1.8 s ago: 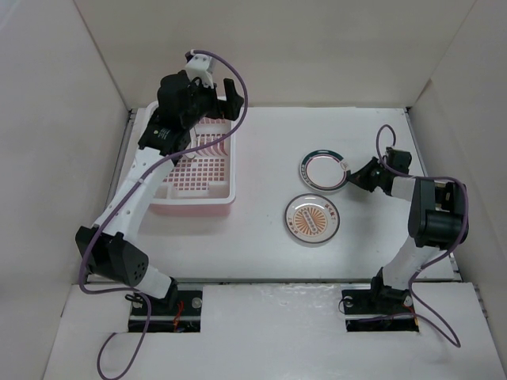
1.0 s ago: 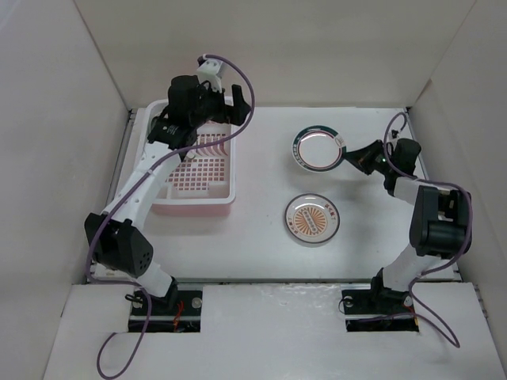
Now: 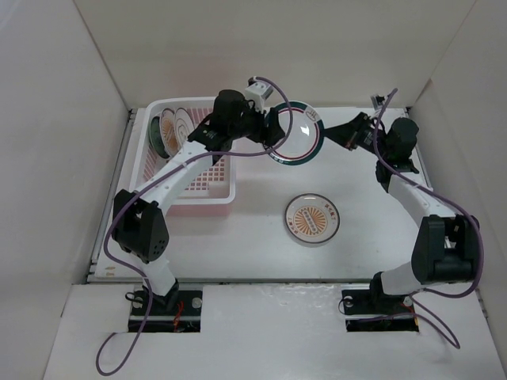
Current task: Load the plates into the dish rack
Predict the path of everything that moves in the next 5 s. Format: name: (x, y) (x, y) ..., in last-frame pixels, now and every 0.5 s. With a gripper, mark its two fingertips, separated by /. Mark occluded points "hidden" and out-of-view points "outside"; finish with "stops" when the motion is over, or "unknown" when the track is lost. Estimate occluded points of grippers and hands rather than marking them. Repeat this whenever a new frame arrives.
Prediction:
green-rimmed white plate: (294, 133) (275, 127) (253, 120) (196, 108) (196, 120) (197, 129) stops
robot's left gripper: (268, 126)/(283, 133) (279, 128)/(280, 129) (237, 119)/(239, 119) (183, 112)/(184, 112) (184, 124)/(186, 124) (190, 129)/(191, 129) (193, 133)/(195, 133) (188, 134)/(201, 135) (192, 109)/(224, 112) (213, 105)/(245, 113) (218, 107)/(249, 116)
robot's right gripper: (322, 131)/(322, 131) (324, 129)/(324, 129) (314, 133)/(325, 136) (311, 137)/(327, 140) (311, 137)/(327, 140) (311, 136)/(327, 138) (311, 136)/(327, 139) (311, 137)/(326, 139) (324, 153)/(341, 158) (331, 191)/(349, 199) (327, 215)/(342, 222)

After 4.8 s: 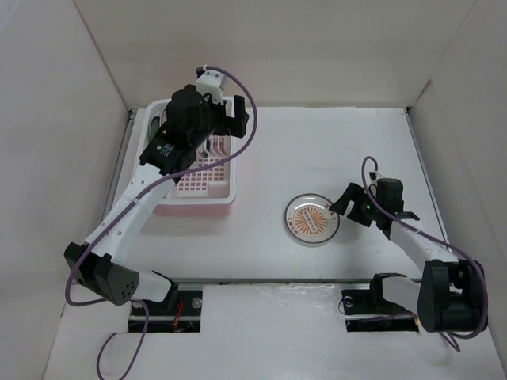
orange sunburst plate: (312, 218) (312, 218) (305, 217) (304, 200) (300, 179) (292, 162) (266, 141) (221, 107) (217, 116) (213, 125) (212, 131)
robot's left gripper: (217, 107)/(248, 115) (218, 108)/(249, 116) (218, 108)/(249, 116) (222, 109)/(253, 118) (252, 126)/(275, 139) (271, 145)/(280, 153) (277, 147)/(277, 147) (204, 108)/(206, 108) (197, 125)/(199, 125) (201, 123)/(203, 123) (207, 130)/(208, 130)
robot's right gripper: (329, 207)/(346, 215) (324, 214)/(335, 219) (327, 219)/(328, 219) (326, 210)/(326, 210) (325, 168)/(325, 168) (319, 159)/(319, 159) (312, 158)/(322, 156) (303, 162)/(316, 163) (300, 164)/(314, 164) (298, 166)/(311, 166) (297, 166)/(310, 166)

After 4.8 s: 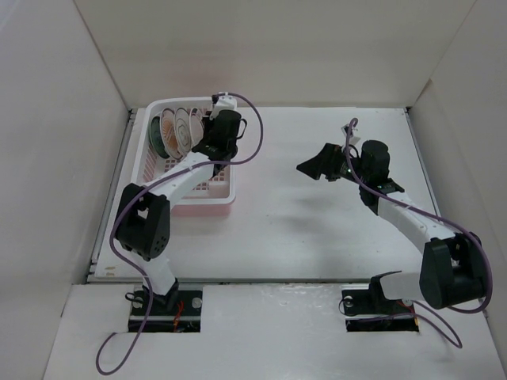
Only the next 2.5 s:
robot's left gripper: (206, 129)/(208, 129) (209, 133)/(211, 133) (207, 134)/(213, 134) (198, 128)/(217, 129) (179, 115)/(216, 110) (143, 165)/(179, 157)
robot's right gripper: (297, 166)/(310, 166) (297, 166)/(310, 166) (297, 167)/(310, 166) (297, 167)/(310, 166) (298, 161)/(317, 157) (332, 165)/(362, 163)

